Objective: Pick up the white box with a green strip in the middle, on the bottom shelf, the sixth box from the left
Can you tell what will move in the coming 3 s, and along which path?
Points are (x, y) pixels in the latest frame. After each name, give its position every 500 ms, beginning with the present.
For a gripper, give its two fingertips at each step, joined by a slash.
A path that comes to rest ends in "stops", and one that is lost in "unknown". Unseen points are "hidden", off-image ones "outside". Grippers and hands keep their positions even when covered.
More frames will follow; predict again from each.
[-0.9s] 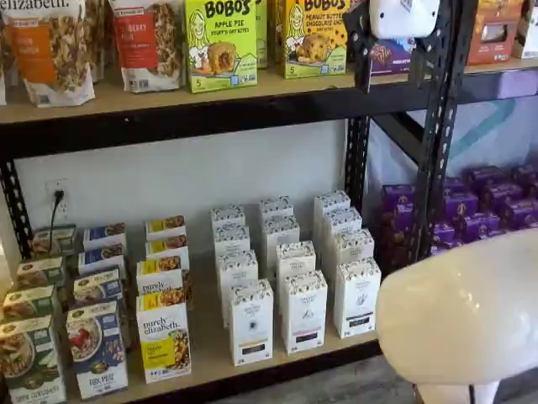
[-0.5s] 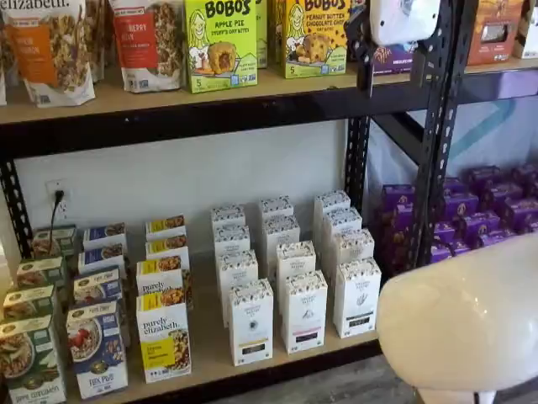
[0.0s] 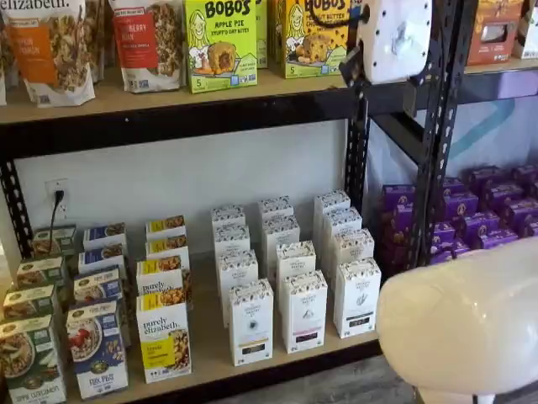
white gripper with black fingers: (362, 125)/(412, 117) (355, 171)/(400, 165) (349, 223)/(390, 214) (345, 252)/(383, 243) (338, 276)/(376, 267) (337, 285)/(375, 277) (342, 284)/(379, 275)

